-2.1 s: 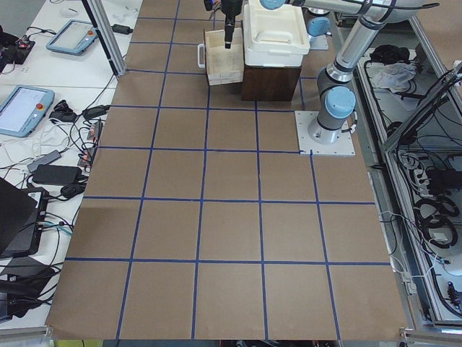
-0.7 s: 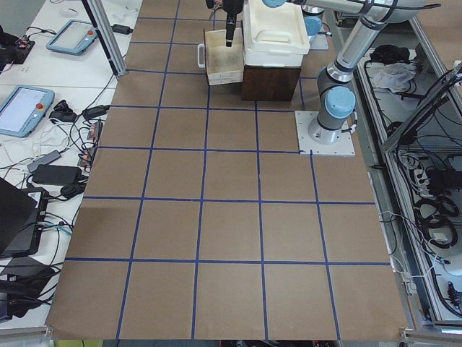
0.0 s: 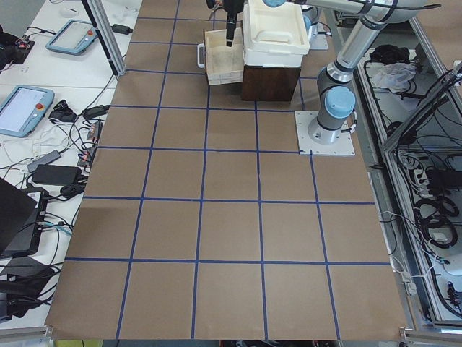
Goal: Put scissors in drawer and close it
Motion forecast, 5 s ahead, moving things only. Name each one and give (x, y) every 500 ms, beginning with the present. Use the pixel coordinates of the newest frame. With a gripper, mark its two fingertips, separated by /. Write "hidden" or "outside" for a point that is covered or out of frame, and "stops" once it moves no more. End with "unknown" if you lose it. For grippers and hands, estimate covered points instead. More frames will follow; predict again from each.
robot's right gripper: outside (218, 1)/outside (218, 7)/(206, 5) (218, 8)/(206, 7) (220, 9)/(208, 9) (219, 11)/(210, 10) (217, 11)/(212, 11) (216, 6)/(211, 5) outside outside (210, 5)/(205, 4)

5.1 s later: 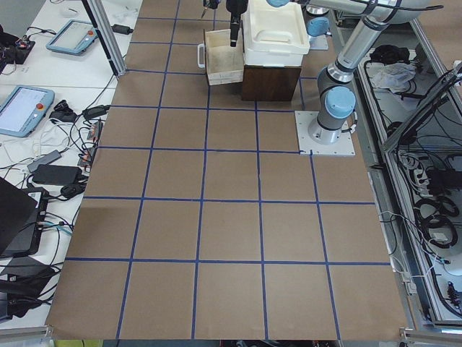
orange-handled scissors: (206, 6) (215, 26) (220, 38) (222, 46) (225, 53) (226, 54) stops
robot's right gripper: (211, 7)/(205, 6) (220, 28)/(215, 27) (224, 40)/(218, 39) (226, 49)/(220, 49) (228, 53)/(222, 53) (229, 55)/(223, 55) (230, 56)/(224, 57) (234, 58)/(226, 58) (230, 48)/(215, 48) (217, 15)/(202, 13) outside

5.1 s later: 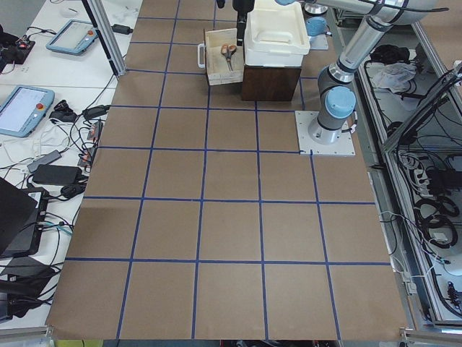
robot's left gripper: (239, 46)/(240, 32) (239, 47)/(240, 33) (239, 53)/(240, 39) (223, 54)/(225, 40) (214, 64)/(216, 50) (203, 69)/(204, 54) (192, 65)/(192, 52) (185, 63)/(184, 51) (185, 67)/(185, 55) (190, 70)/(190, 58) (193, 74)/(193, 62)

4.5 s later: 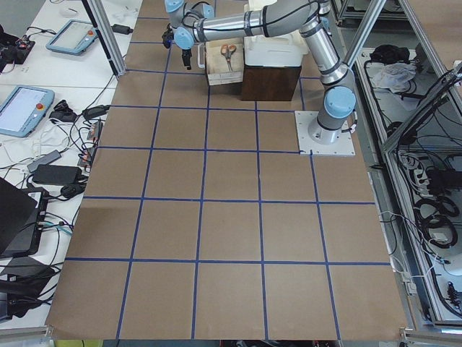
wooden drawer with white handle: (224, 56) (224, 56) (224, 56) (226, 56) (232, 55) (243, 54) (254, 53) (257, 52) stops
robot's left gripper: (190, 70)/(190, 58) (193, 73)/(193, 62) (196, 73)/(196, 62) (201, 70)/(200, 59) (204, 63)/(202, 52) (213, 58)/(211, 47) (228, 60)/(225, 49) (235, 60)/(233, 50) (219, 57)/(217, 46) (209, 48)/(207, 35) (201, 31)/(203, 18)

